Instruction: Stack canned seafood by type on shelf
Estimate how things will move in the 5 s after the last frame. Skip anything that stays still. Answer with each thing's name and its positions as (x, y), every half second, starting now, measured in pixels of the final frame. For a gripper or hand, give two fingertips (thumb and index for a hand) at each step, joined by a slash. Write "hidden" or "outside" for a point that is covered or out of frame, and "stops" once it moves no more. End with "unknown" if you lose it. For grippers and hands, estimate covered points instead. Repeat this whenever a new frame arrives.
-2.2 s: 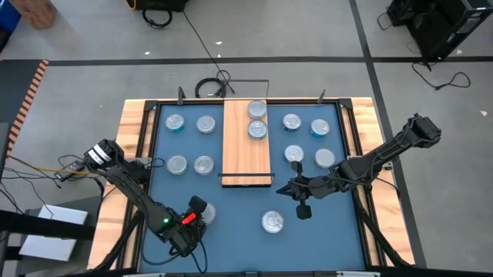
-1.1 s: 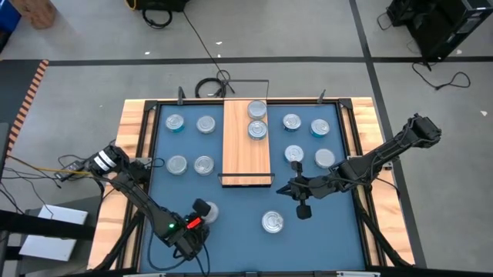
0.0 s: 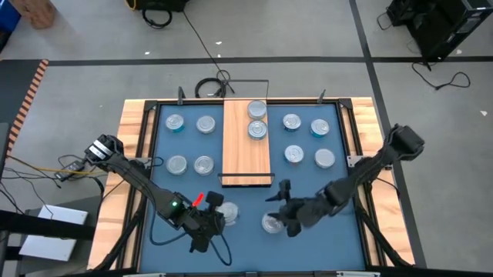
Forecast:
silver seafood can: (227, 213) (232, 217) (234, 220) (237, 222) (246, 224) (256, 216) (259, 213) (259, 213) (260, 215) (261, 209) (266, 183)
robot's left gripper: (224, 223)/(224, 223) (229, 227)/(229, 227) (230, 229)/(230, 229) (233, 232)/(232, 233) (241, 238)/(239, 247) (247, 232)/(246, 242) (250, 223)/(249, 232) (253, 213)/(252, 222) (257, 210)/(256, 218) (246, 207)/(245, 215) (236, 203)/(236, 203)
robot's right gripper: (268, 215)/(265, 201) (249, 227)/(245, 215) (240, 222)/(236, 214) (239, 225)/(237, 221) (251, 226)/(249, 222) (262, 210)/(260, 205) (262, 213)/(259, 208) (263, 217)/(260, 212) (264, 220)/(261, 214) (266, 212)/(264, 206) (271, 187)/(269, 181)

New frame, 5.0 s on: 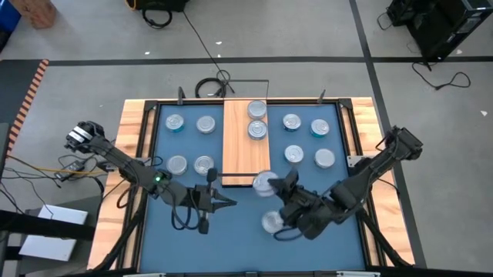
silver seafood can: (266, 183) (274, 159) (276, 145) (268, 146) (263, 149) (261, 151) (260, 152) (258, 151) stops
robot's left gripper: (236, 203)/(236, 203) (230, 194)/(230, 194) (230, 193)/(230, 194) (230, 192)/(230, 192) (230, 192)/(230, 192) (231, 189)/(231, 190) (231, 190)/(231, 190) (231, 190)/(231, 190) (230, 191)/(230, 192) (233, 188)/(233, 188) (237, 179)/(237, 179)
robot's right gripper: (271, 187)/(269, 181) (284, 153)/(284, 146) (280, 145)/(281, 139) (271, 148)/(271, 143) (265, 153)/(265, 148) (265, 157)/(264, 148) (262, 157)/(261, 147) (259, 159)/(258, 146) (258, 161)/(257, 148) (262, 154)/(262, 145) (268, 144)/(268, 143)

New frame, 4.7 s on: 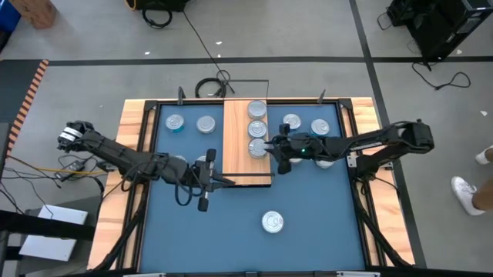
robot's left gripper: (235, 184)/(235, 184) (237, 175)/(237, 175) (231, 165)/(231, 165) (214, 147)/(214, 147) (204, 141)/(204, 141) (194, 156)/(194, 156) (183, 174)/(183, 175) (182, 168)/(184, 174) (182, 168)/(184, 174) (181, 168)/(183, 173) (185, 172)/(185, 172)
robot's right gripper: (264, 149)/(264, 143) (269, 144)/(269, 144) (275, 145)/(275, 145) (273, 138)/(273, 138) (274, 141)/(274, 141) (287, 148)/(287, 148) stops

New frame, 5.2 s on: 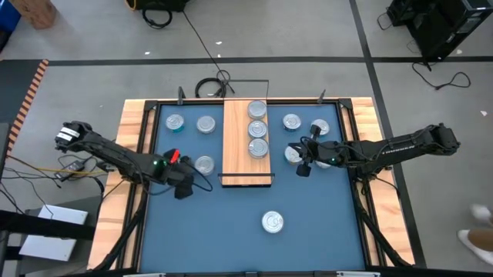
silver seafood can: hidden (192, 182) (191, 200) (192, 213) (198, 223) (200, 232) (200, 232) (204, 227) (207, 225) (211, 224) (213, 225)
robot's left gripper: (189, 173)/(189, 173) (194, 188)/(194, 188) (192, 213)/(192, 213) (190, 220)/(190, 220) (199, 227)/(198, 227) (197, 238)/(196, 241) (196, 240)/(191, 247) (200, 235)/(199, 236) (204, 238)/(204, 238) (209, 235)/(209, 235) (210, 236)/(210, 236)
robot's right gripper: (288, 145)/(288, 145) (286, 151)/(286, 151) (282, 173)/(282, 173) (268, 202)/(268, 202) (251, 219)/(251, 219) (237, 233)/(236, 232) (237, 231)/(237, 230) (236, 231)/(236, 231) (235, 234)/(235, 228) (235, 238)/(235, 223) (231, 235)/(230, 221)

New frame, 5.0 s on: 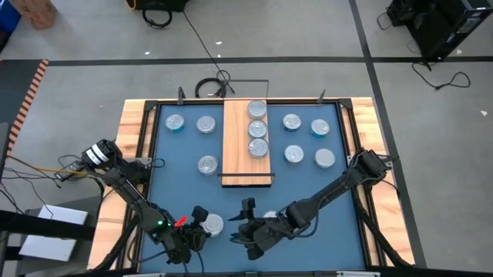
silver seafood can: (213, 225) (215, 223) (216, 221) (217, 223) (217, 224) (218, 226) (225, 221) (227, 197) (234, 159) (244, 125) (250, 116)
robot's left gripper: (210, 236)/(210, 236) (213, 234)/(213, 234) (216, 232)/(216, 232) (218, 231)/(218, 231) (219, 234)/(219, 235) (218, 227)/(216, 236) (208, 220)/(208, 221) (197, 196)/(197, 196) (203, 184)/(203, 184) (211, 168)/(211, 168) (212, 154)/(212, 154)
robot's right gripper: (231, 235)/(230, 221) (224, 243)/(222, 229) (220, 233)/(219, 221) (220, 230)/(218, 219) (220, 232)/(220, 226) (221, 234)/(220, 227) (229, 229)/(227, 223) (229, 209)/(228, 202) (240, 161)/(239, 153) (248, 133)/(247, 125) (252, 121)/(251, 115)

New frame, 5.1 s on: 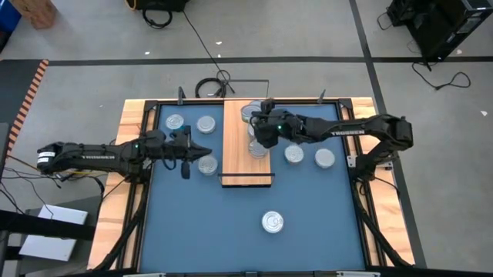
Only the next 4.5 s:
silver seafood can: (251, 114) (258, 110) stops
human hand: outside outside outside (289, 268)/(292, 260) (289, 268)/(292, 260) (288, 270)/(291, 260) (289, 273)/(292, 263) (297, 275)/(301, 272) outside outside
robot's right gripper: (253, 121)/(252, 114) (259, 114)/(259, 108) (258, 112)/(258, 106) (259, 114)/(258, 103) (259, 115)/(257, 103) (258, 114)/(256, 102) (258, 116)/(256, 104) (264, 105)/(265, 98) (276, 114)/(276, 114) (287, 124)/(287, 124)

